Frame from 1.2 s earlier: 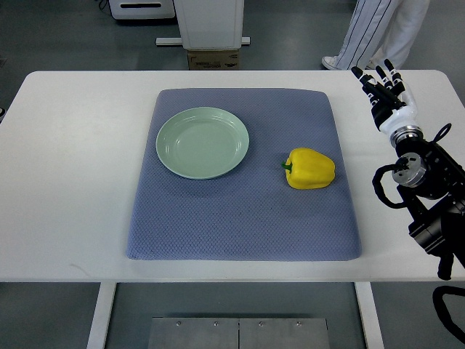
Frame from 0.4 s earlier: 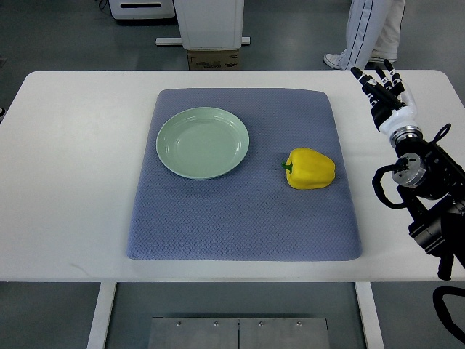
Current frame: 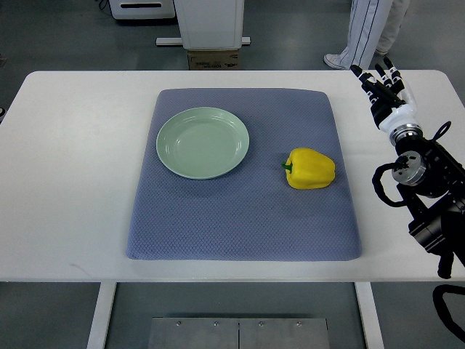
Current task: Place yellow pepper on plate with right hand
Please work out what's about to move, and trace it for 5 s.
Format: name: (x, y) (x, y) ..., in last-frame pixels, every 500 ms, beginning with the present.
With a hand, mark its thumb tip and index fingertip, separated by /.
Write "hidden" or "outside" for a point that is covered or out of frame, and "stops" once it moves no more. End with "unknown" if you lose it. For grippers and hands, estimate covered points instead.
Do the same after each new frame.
yellow bell pepper: (310, 169) (310, 169) (310, 169) (310, 169) (310, 169) (310, 169) (310, 169) (310, 169) (310, 169) (303, 156) (290, 131)
five-fingered robot hand: (352, 67)/(386, 59) (351, 67)/(383, 57) (341, 74)/(371, 49) (332, 80)/(359, 42) (317, 105)/(331, 52) (299, 147)/(291, 78) (298, 173)/(283, 107) (302, 187)/(286, 125) (302, 191)/(287, 140) (294, 174)/(281, 135) (279, 148)/(270, 108)

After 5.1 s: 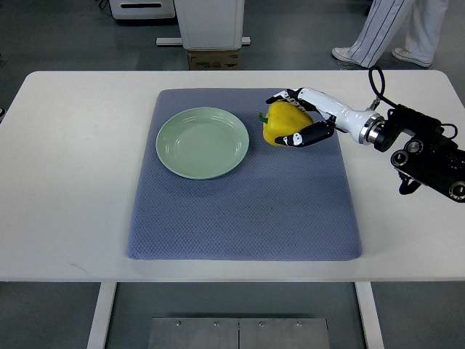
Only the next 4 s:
yellow bell pepper: (287, 124) (222, 127) (214, 133) (216, 140) (214, 145) (212, 150) (211, 154) stops
five-fingered robot hand: (275, 141)/(267, 102) (210, 144)/(199, 105) (201, 149)/(192, 112) (202, 155)/(195, 120) (202, 149)/(200, 107) (202, 139)/(206, 88) (212, 126)/(223, 70) (270, 101)/(296, 63) (311, 87)/(343, 67)

